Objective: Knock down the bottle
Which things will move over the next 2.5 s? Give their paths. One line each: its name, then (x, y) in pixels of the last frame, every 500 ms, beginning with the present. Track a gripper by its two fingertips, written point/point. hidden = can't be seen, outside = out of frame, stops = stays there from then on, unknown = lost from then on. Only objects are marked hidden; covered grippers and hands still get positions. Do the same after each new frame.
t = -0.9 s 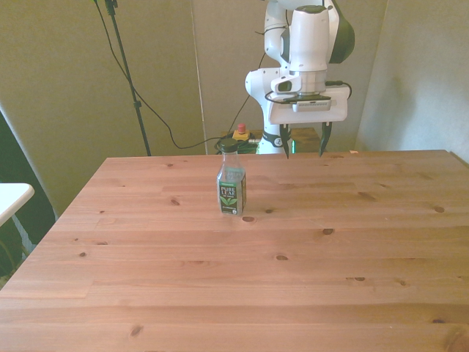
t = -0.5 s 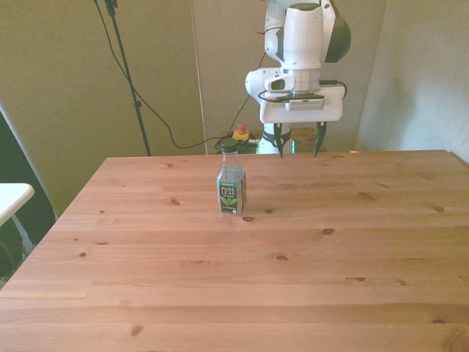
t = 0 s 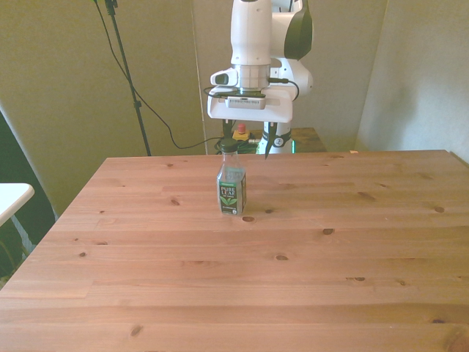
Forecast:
clear Pure Leaf bottle: (231, 182) (231, 182) (231, 182) (231, 182) (226, 204) (222, 225)
robot gripper: (230, 158)/(265, 160) (234, 151)/(267, 154) (233, 153)/(253, 154) (232, 154)/(239, 155) (228, 173)/(230, 173) (224, 191)/(226, 192)

